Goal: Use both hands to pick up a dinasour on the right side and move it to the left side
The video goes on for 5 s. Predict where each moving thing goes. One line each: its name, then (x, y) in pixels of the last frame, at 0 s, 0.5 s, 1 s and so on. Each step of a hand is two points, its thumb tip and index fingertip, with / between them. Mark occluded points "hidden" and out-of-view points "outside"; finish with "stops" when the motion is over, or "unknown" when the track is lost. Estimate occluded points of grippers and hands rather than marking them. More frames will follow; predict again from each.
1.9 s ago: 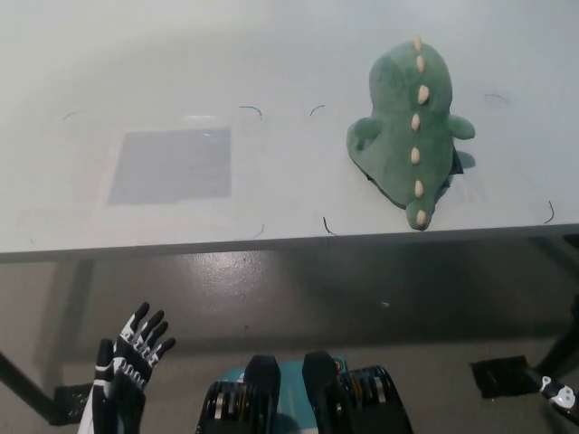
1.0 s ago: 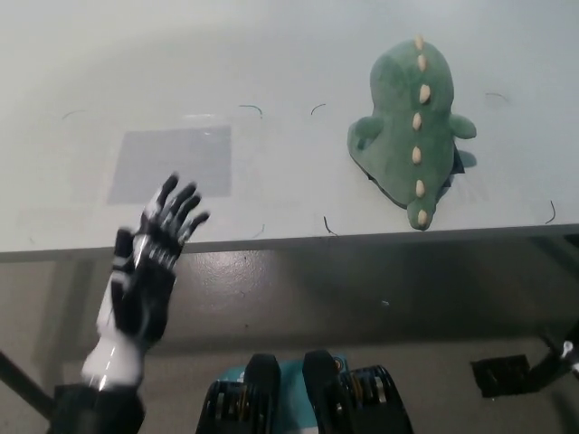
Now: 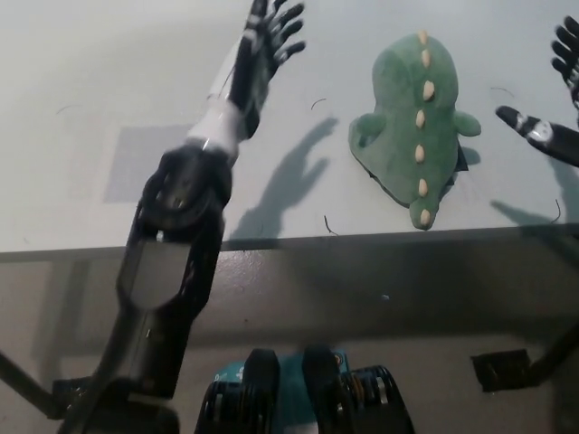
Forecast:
green plush dinosaur: (411, 132) (411, 132) (411, 132) (417, 129) (416, 132) (401, 131) (390, 132) (383, 134) (359, 140) (308, 153) (257, 168)
left robot hand: (261, 0)/(283, 0) (314, 0)/(322, 20) (337, 23)/(337, 52) (327, 78)/(327, 104) (328, 87)/(329, 110) (347, 93)/(347, 117) (346, 90)/(350, 116) (339, 92)/(344, 116) (313, 100)/(321, 120) (260, 123)/(271, 129) (205, 146)/(218, 142)
right robot hand: (498, 111)/(567, 18) (460, 96)/(518, 18) (437, 114)/(488, 55) (440, 122)/(489, 72) (436, 136)/(486, 93) (413, 138)/(450, 103) (397, 136)/(429, 106) (388, 140)/(421, 113) (361, 150)/(397, 127) (296, 188)/(344, 145) (239, 223)/(291, 159)

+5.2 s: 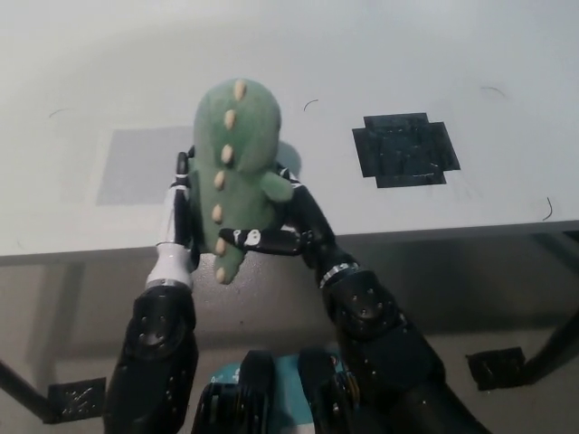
green plush dinosaur: (235, 174) (185, 167) (165, 164) (162, 161) (168, 161) (177, 162) stops
left robot hand: (183, 155)/(196, 147) (128, 145)/(147, 143) (106, 140)/(127, 140) (100, 135)/(122, 135) (99, 136)/(121, 136) (93, 144)/(118, 141) (61, 180)/(90, 167) (75, 207)/(107, 187) (97, 244)/(132, 214) (109, 275)/(147, 242) (124, 299)/(162, 267)
right robot hand: (221, 233)/(271, 164) (177, 225)/(223, 153) (160, 224)/(205, 150) (157, 223)/(202, 147) (164, 215)/(207, 141) (177, 198)/(218, 126) (225, 194)/(261, 118) (268, 208)/(307, 125) (353, 250)/(406, 168) (437, 288)/(476, 191) (493, 325)/(536, 242)

